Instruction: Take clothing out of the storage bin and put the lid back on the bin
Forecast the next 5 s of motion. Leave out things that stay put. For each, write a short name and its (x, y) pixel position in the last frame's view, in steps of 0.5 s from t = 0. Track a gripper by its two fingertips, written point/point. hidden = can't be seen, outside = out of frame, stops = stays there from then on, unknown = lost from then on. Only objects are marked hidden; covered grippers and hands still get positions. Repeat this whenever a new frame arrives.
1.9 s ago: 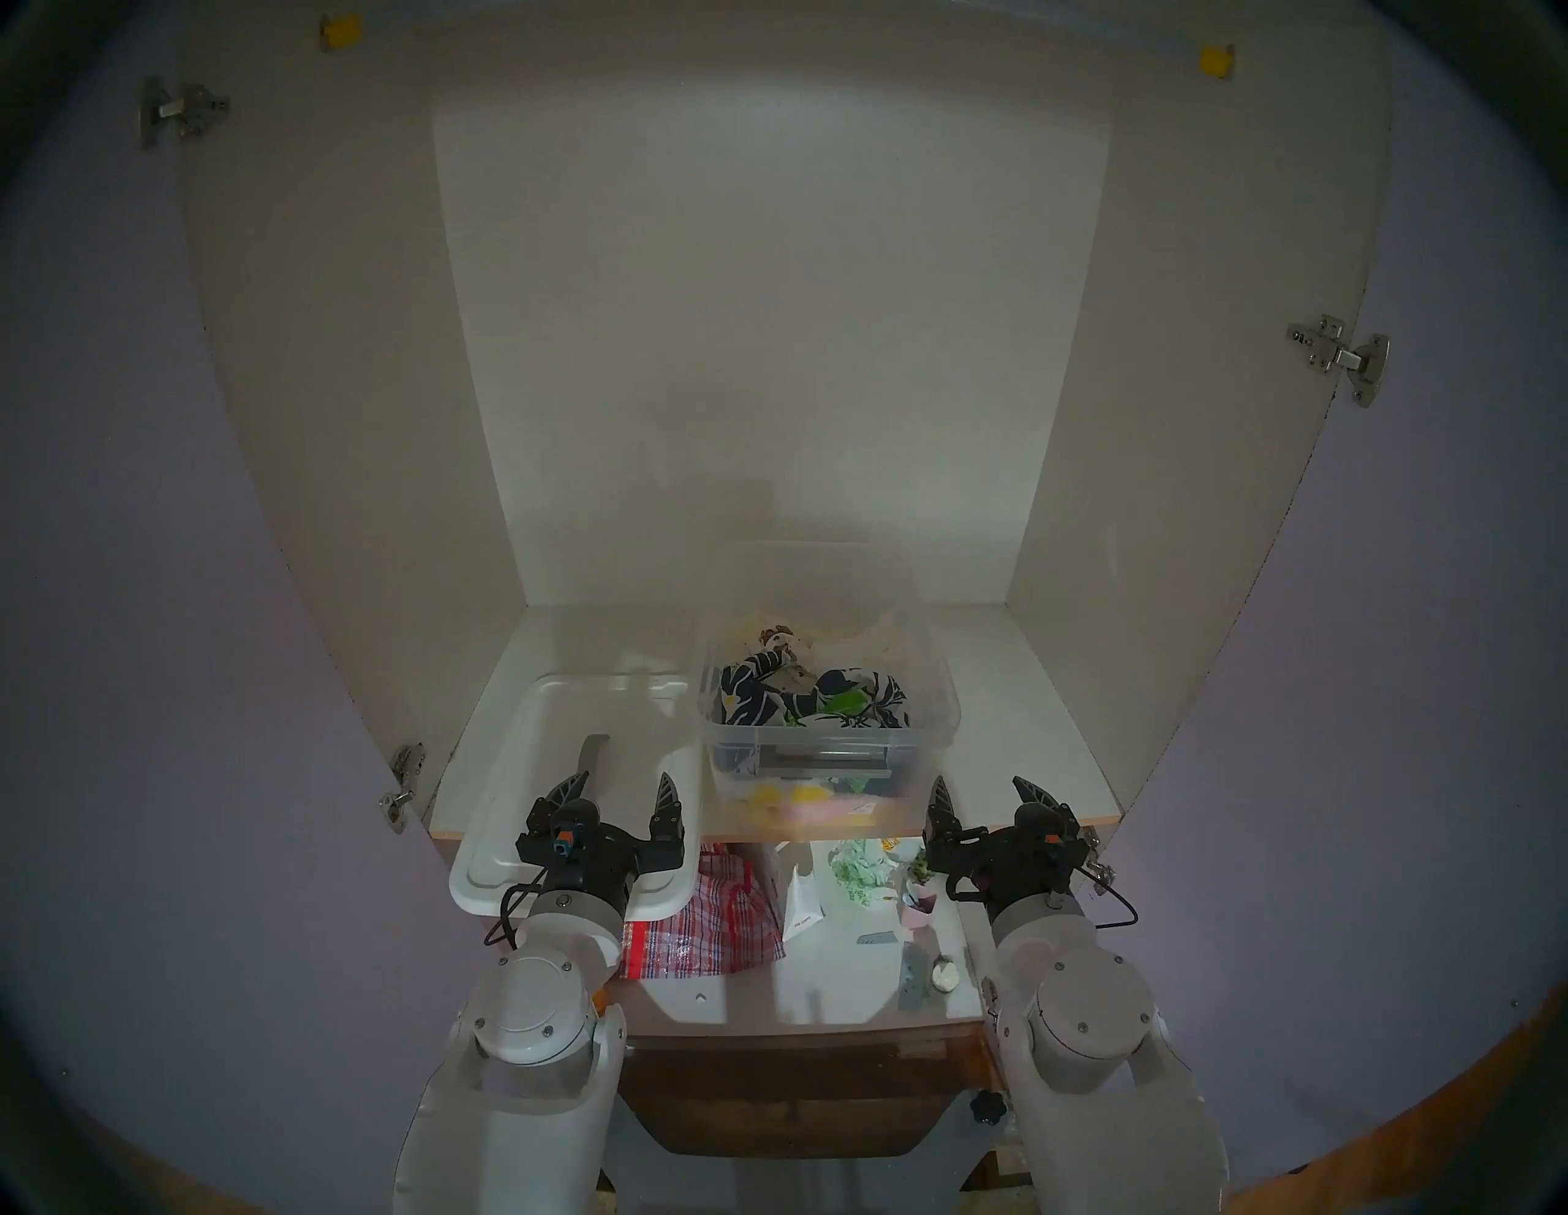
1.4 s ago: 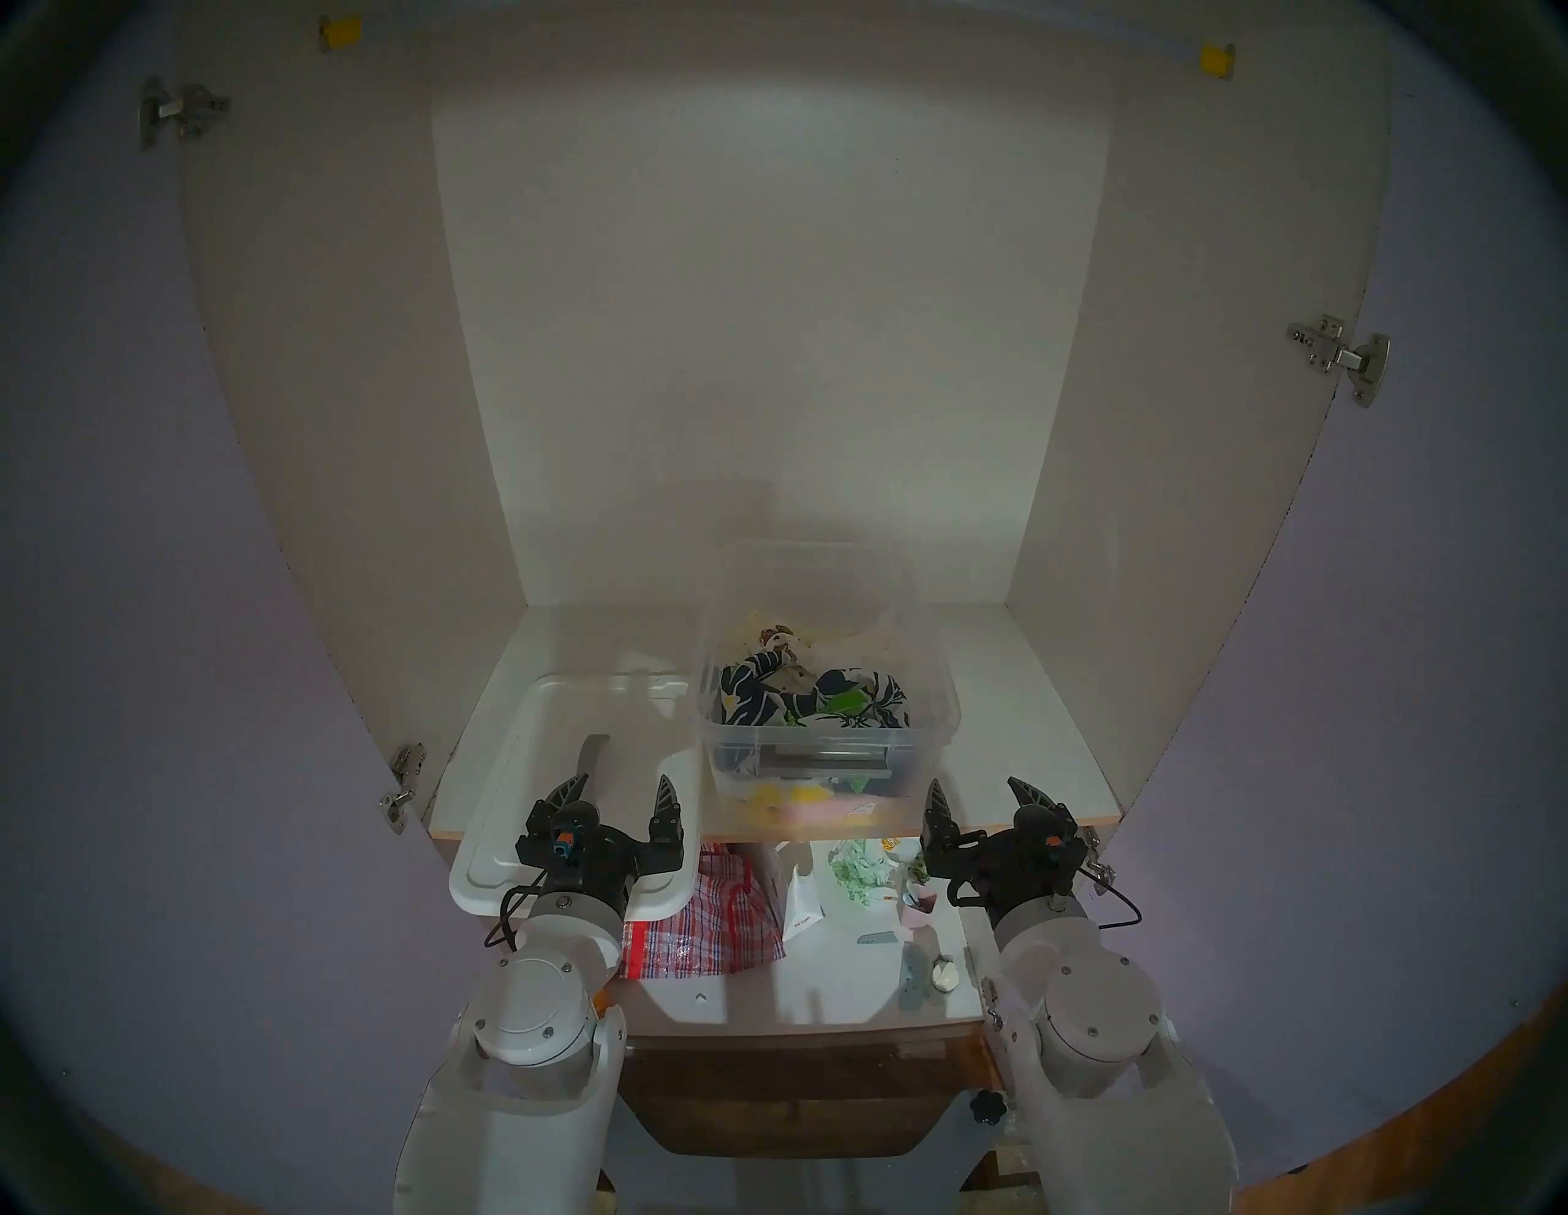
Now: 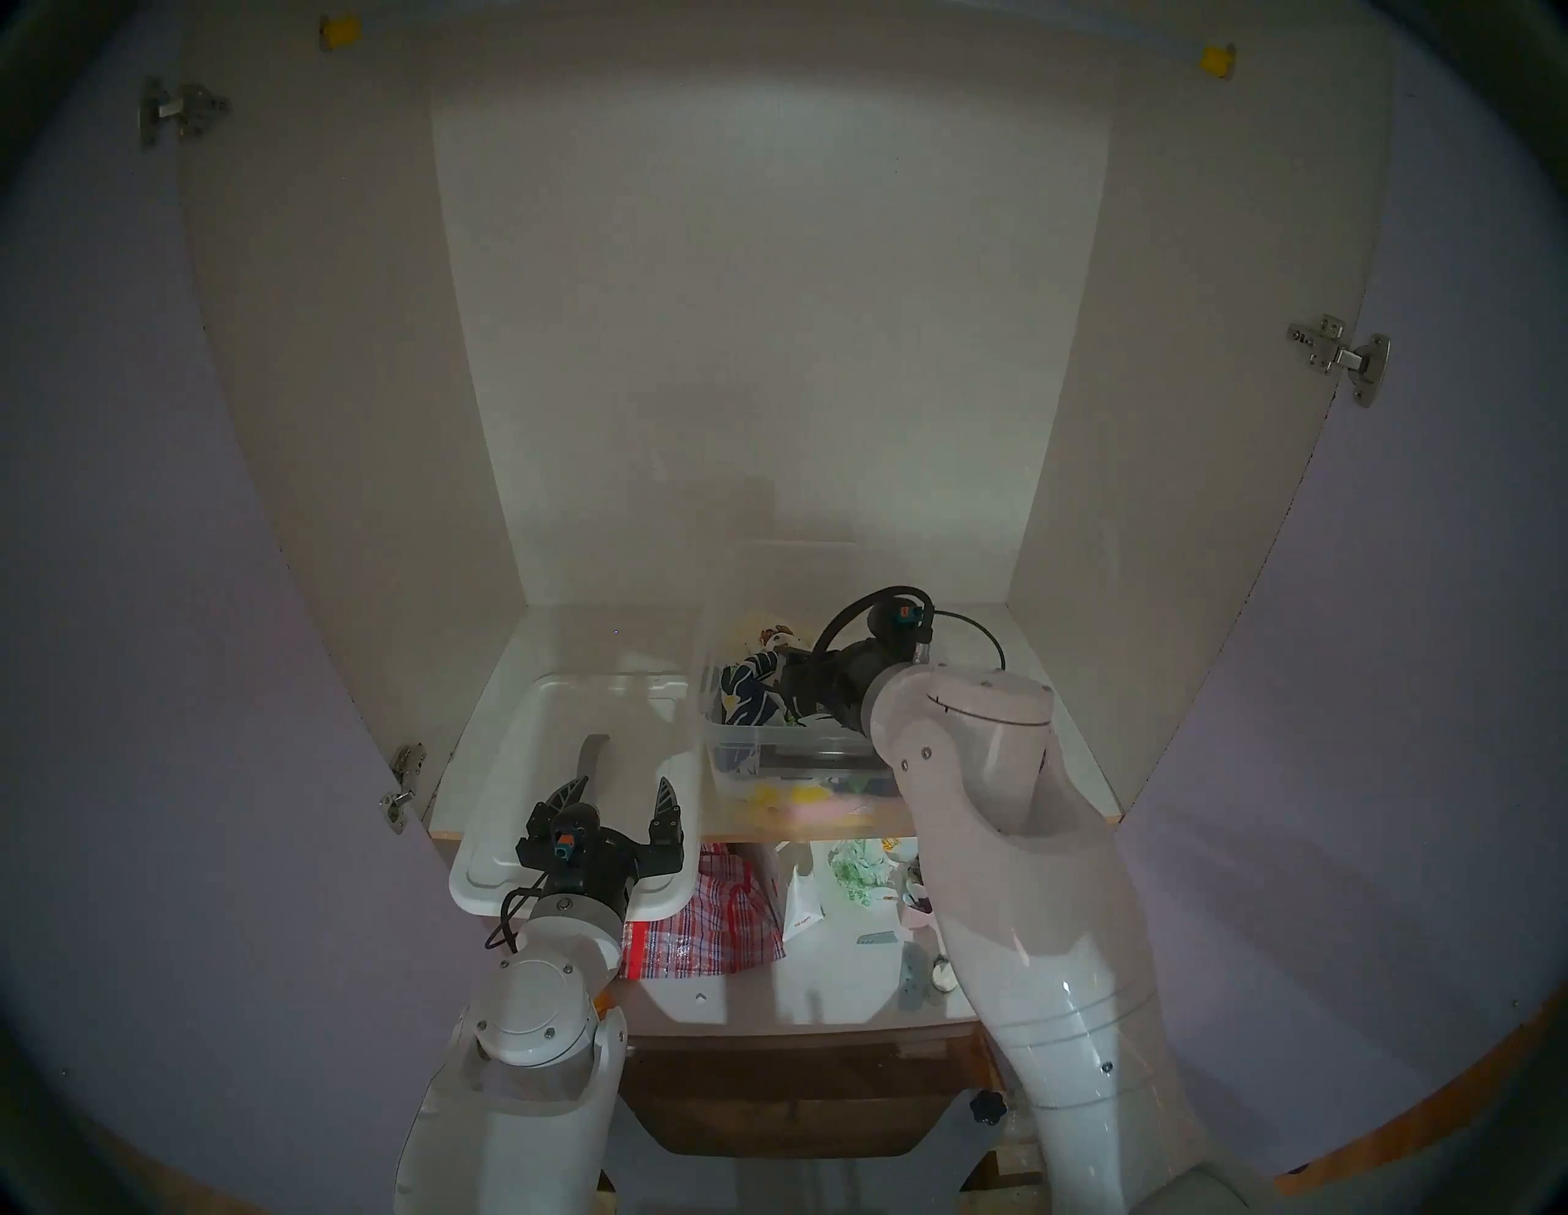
navy floral clothing: (813, 696) (812, 695) (810, 694) (812, 673) (819, 622) (838, 549) (871, 493) (976, 507) (999, 553) (992, 603) (1011, 689)
robot's right gripper: (852, 665)/(783, 656) (829, 670)/(764, 655) (805, 709)/(744, 690) (777, 658)/(775, 657) (822, 504)/(820, 503) (925, 352)/(923, 349) (995, 309)/(993, 307) (1148, 358)/(1146, 356) (1182, 402)/(1180, 400) (1138, 487)/(1136, 485) (1055, 654)/(1053, 653)

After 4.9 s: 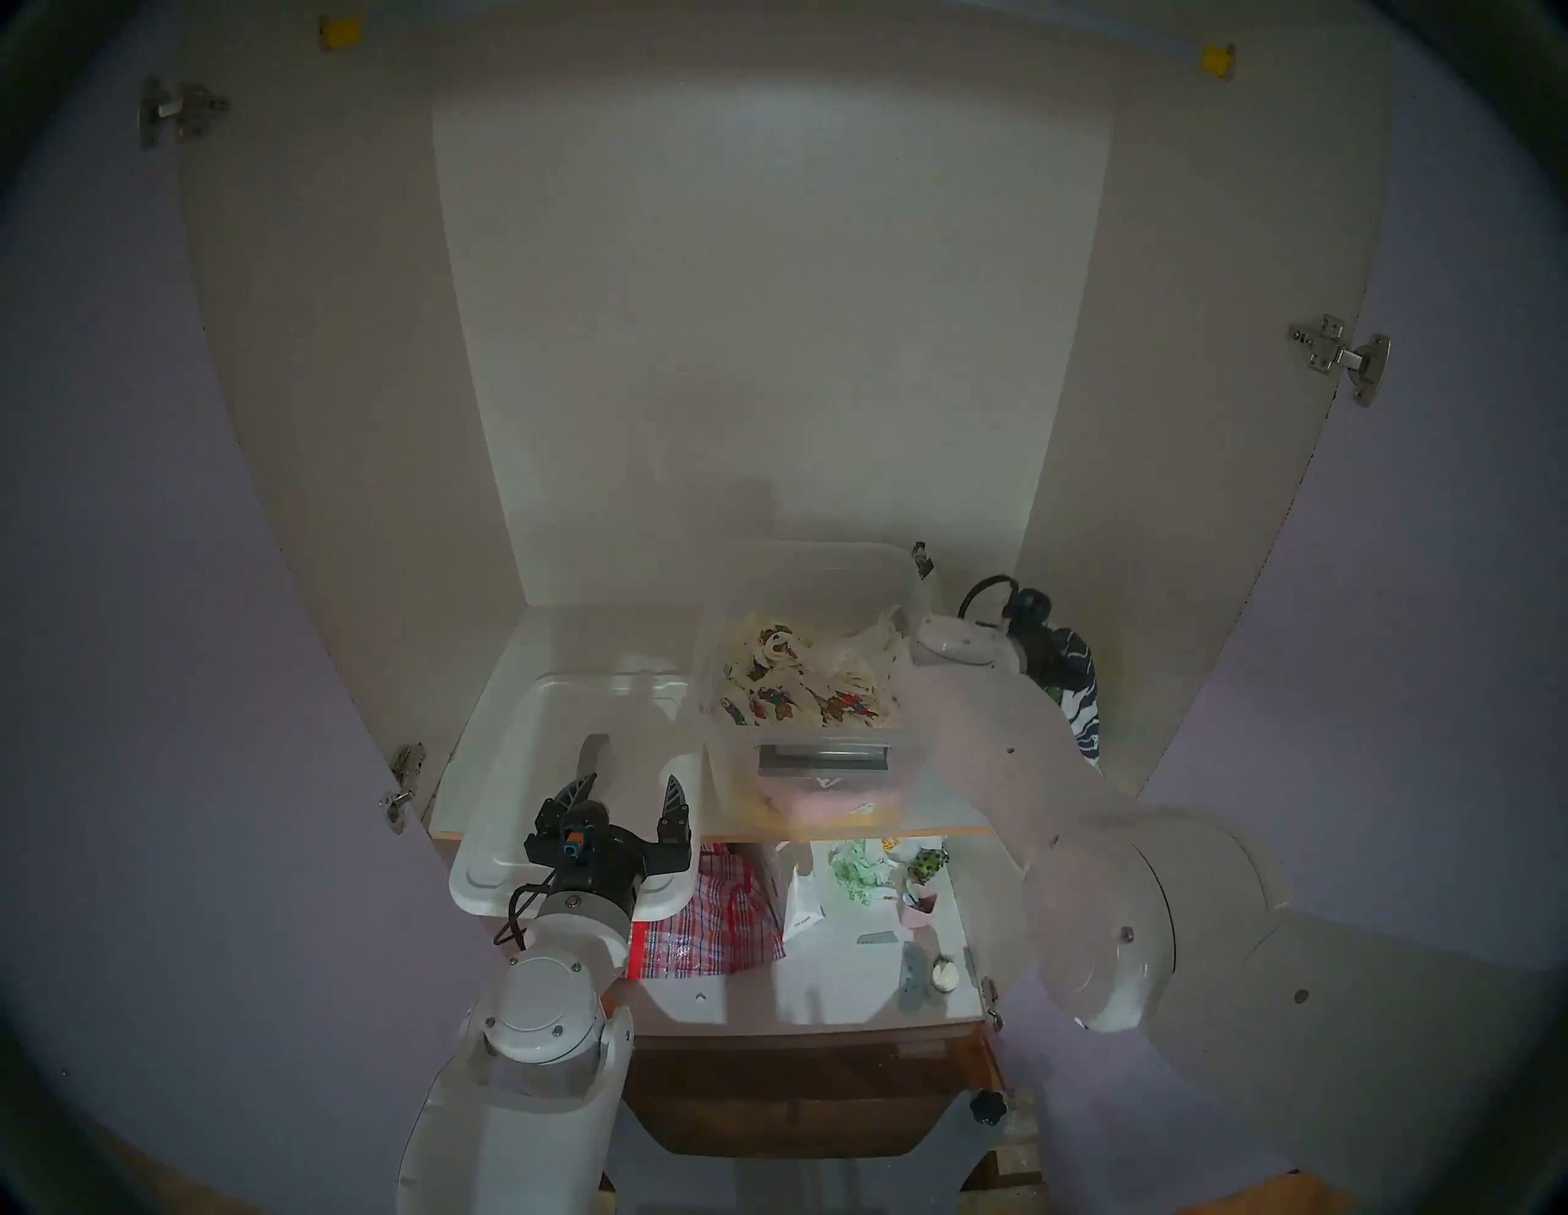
white bin lid with grey handle: (585, 791) (585, 791) (585, 791) (585, 791) (585, 791) (585, 791) (585, 791) (585, 791) (585, 791) (571, 766) (532, 745)
robot's left gripper: (592, 773)/(666, 776) (592, 773)/(666, 776) (592, 773)/(666, 776) (592, 774)/(666, 777) (549, 787)/(619, 788) (553, 781)/(616, 786) (552, 790)/(613, 799) (539, 779)/(596, 784) (556, 753)/(611, 763) (585, 757)/(596, 761) (542, 680)/(554, 685)
robot's right gripper: (1062, 653)/(1059, 652) (1034, 647)/(1032, 646) (1046, 606)/(989, 600) (1009, 584)/(956, 584) (1035, 558)/(980, 554) (1058, 526)/(995, 536) (1056, 575)/(994, 583) (1057, 571)/(995, 580) (1058, 571)/(996, 579) (1058, 571)/(996, 579) (1065, 579)/(1002, 590)

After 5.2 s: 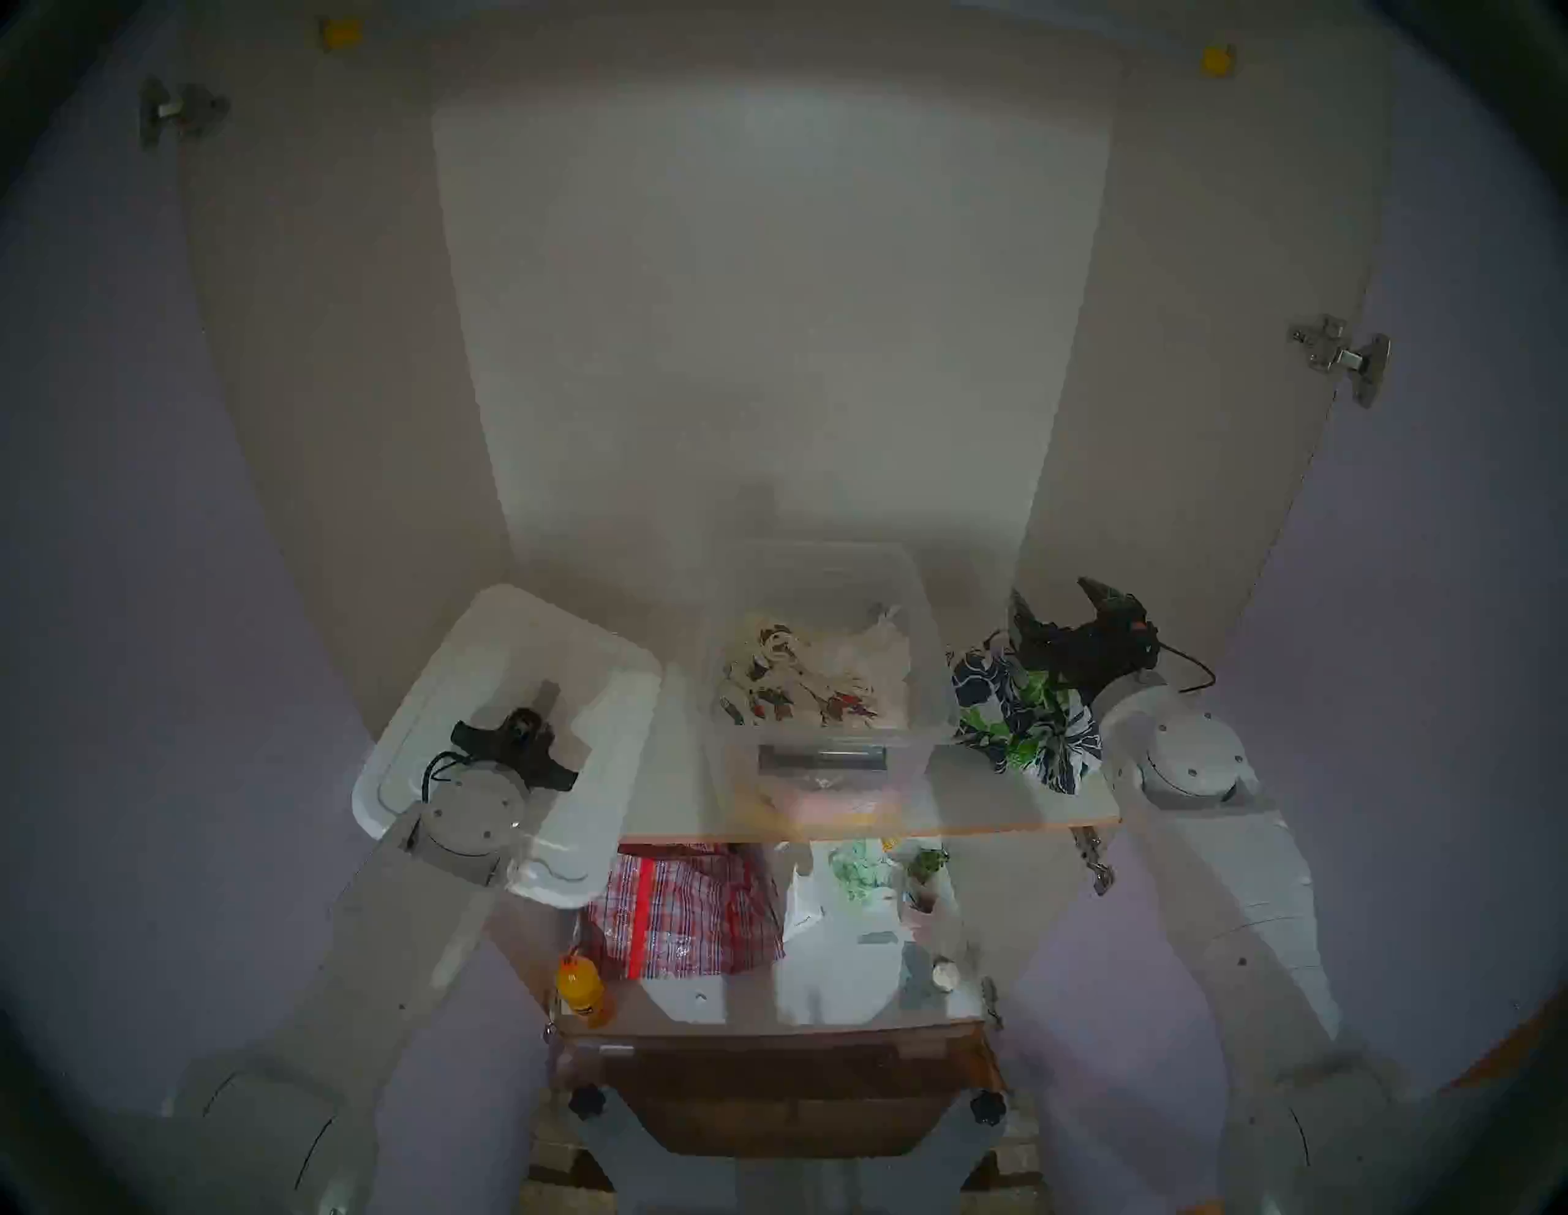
white bin lid with grey handle: (512, 742) (487, 681) (458, 590) (527, 540) (603, 527) (651, 538) (707, 560) (759, 582) (792, 601) (826, 620) (814, 634)
robot's left gripper: (532, 716)/(544, 722) (501, 624)/(511, 633) (488, 552)/(498, 561) (516, 497)/(529, 503) (583, 461)/(595, 460) (676, 518)/(688, 517) (693, 553)/(704, 552) (763, 557)/(774, 556) (759, 578)/(771, 575) (809, 582)/(822, 582) (791, 596)/(803, 596)

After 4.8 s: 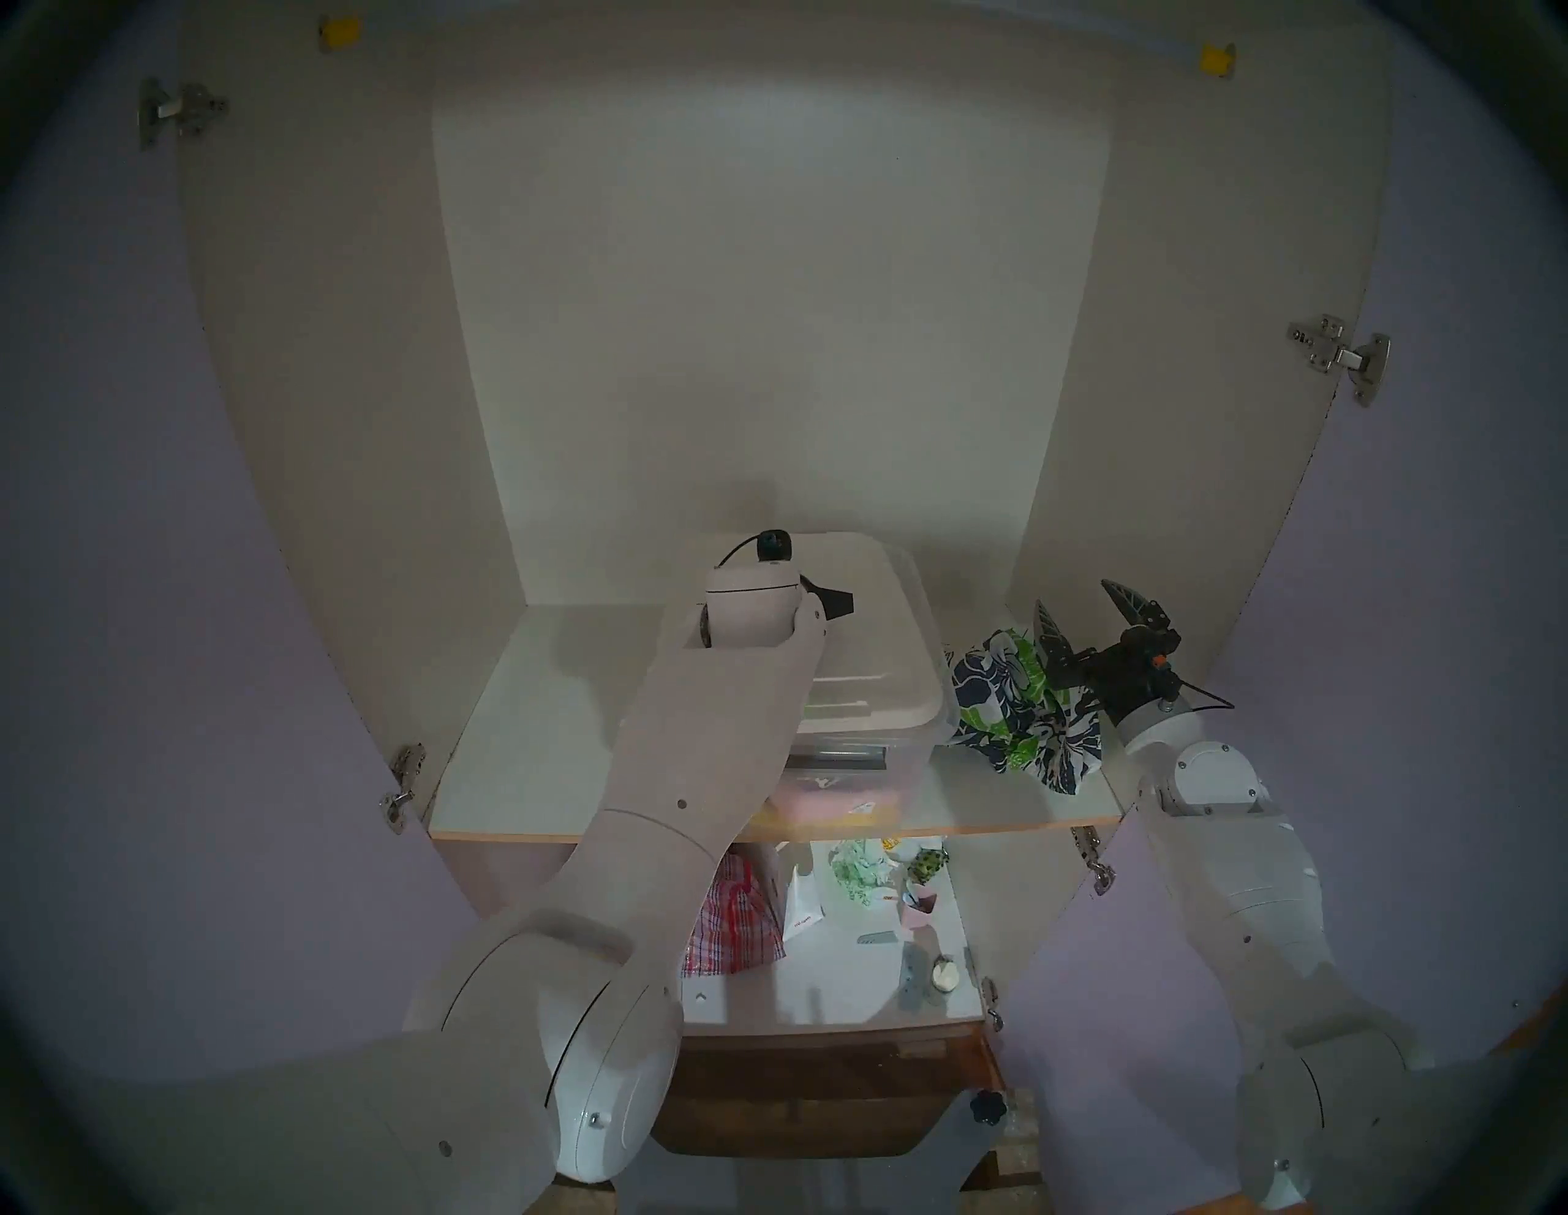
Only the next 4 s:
clear plastic storage bin: (823, 688) (823, 688) (823, 688) (819, 688) (814, 687) (802, 679) (787, 668) stops
robot's left gripper: (788, 597)/(800, 596) (808, 600)/(820, 599) (818, 604)/(830, 603) (825, 615)/(837, 615) (811, 611)/(822, 609) (786, 596)/(797, 595) (778, 590)/(795, 588) (746, 501)/(810, 508) (553, 497)/(625, 511)

